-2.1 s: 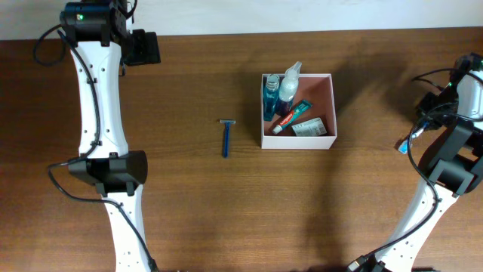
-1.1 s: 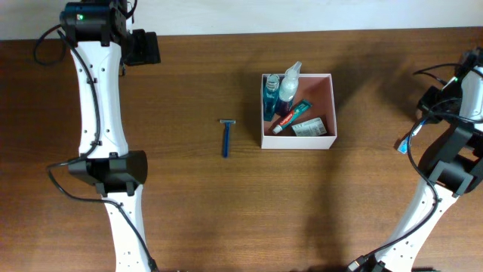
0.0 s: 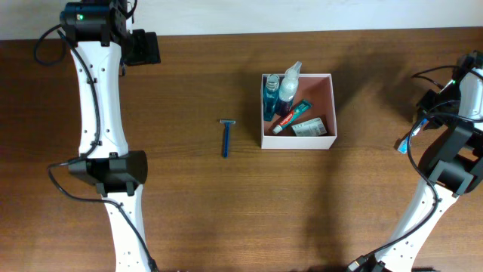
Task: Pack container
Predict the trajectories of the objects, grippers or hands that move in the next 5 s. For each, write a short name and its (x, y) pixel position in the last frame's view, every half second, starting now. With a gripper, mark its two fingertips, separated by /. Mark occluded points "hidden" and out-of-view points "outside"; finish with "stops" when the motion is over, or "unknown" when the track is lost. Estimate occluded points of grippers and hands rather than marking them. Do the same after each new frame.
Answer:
blue and white toothbrush: (420, 128) (419, 128) (418, 127) (417, 126) (417, 94) (349, 79) (341, 82) (332, 85) (323, 88) (307, 110) (303, 117)
robot's right gripper: (417, 124)/(422, 127) (415, 127)/(419, 130) (417, 128)/(417, 128) (416, 125)/(416, 125) (415, 87)/(415, 87) (350, 72)/(350, 72) (320, 78)/(320, 78) (322, 78)/(322, 78) (321, 78)/(323, 78) (321, 78)/(323, 78) (336, 70)/(365, 79)

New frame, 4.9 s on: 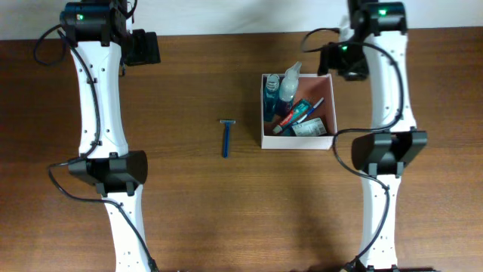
robot's left gripper: (112, 62)/(152, 57) (112, 62)/(152, 57) (112, 63)/(152, 58) (112, 64)/(152, 59) (129, 61)/(167, 54) (149, 65)/(185, 60) (182, 87)/(216, 88) (207, 107)/(240, 112) (195, 117)/(230, 120) (199, 122)/(233, 125) (199, 132)/(232, 136)
robot's right gripper: (323, 73)/(349, 79) (400, 63)/(426, 86) (461, 83)/outside outside stops

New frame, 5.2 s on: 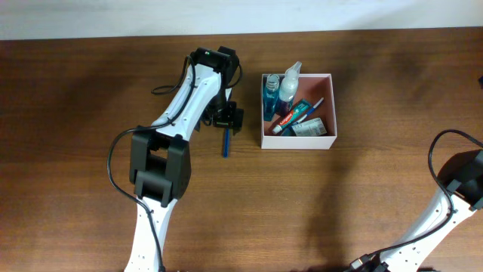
robot's left gripper: (201, 130)/(234, 134) (201, 135)/(234, 138) (203, 132)/(235, 136) (204, 132)/(236, 136) (205, 136)/(236, 140) (207, 133)/(237, 137) (206, 139)/(236, 142) (205, 141)/(236, 145) (194, 136)/(226, 137) (175, 104)/(210, 101) (163, 85)/(199, 81)

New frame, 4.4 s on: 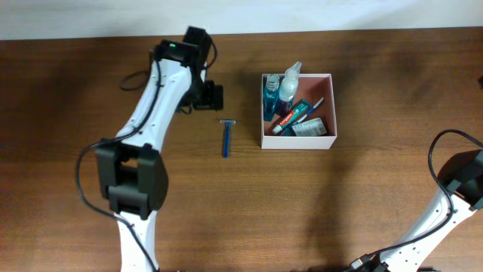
robot's left gripper: (180, 108)/(214, 107) (163, 86)/(199, 82) (160, 84)/(196, 80) (157, 66)/(193, 62) (156, 65)/(192, 60) (149, 31)/(186, 23) (148, 39)/(185, 31) (148, 51)/(185, 46) (151, 52)/(188, 46) (163, 89)/(199, 84) (174, 115)/(210, 115)

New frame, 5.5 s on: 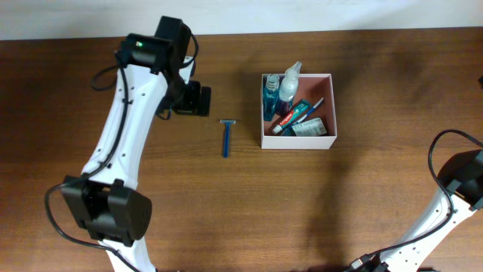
blue razor: (226, 138) (226, 138) (226, 138) (226, 138) (226, 138) (226, 138) (226, 138) (222, 138) (221, 139) (217, 116) (239, 98)
robot's left gripper: (165, 112)/(204, 114) (180, 114)/(216, 117) (197, 126)/(230, 131) (206, 135)/(238, 139) (212, 140)/(245, 143) (209, 142)/(241, 144) (206, 142)/(238, 144) (217, 145)/(224, 145) (219, 146)/(221, 146) (214, 129)/(216, 129) (206, 57)/(208, 57)

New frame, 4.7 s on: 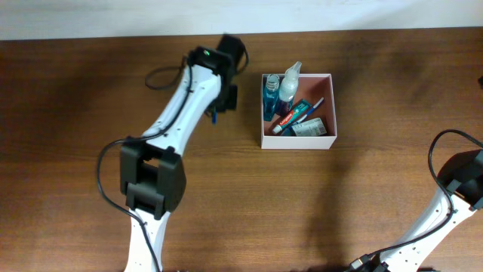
blue razor: (216, 102) (250, 96) (285, 91) (300, 102) (305, 115) (302, 118) stops
robot's left gripper: (213, 108)/(216, 108) (229, 47)/(231, 47) (296, 66)/(299, 67) (306, 94)/(308, 95) (307, 107)/(311, 110) (290, 102)/(307, 112) (255, 61)/(291, 80) (161, 24)/(209, 35) (119, 19)/(168, 24) (117, 19)/(166, 23) (117, 33)/(166, 38)

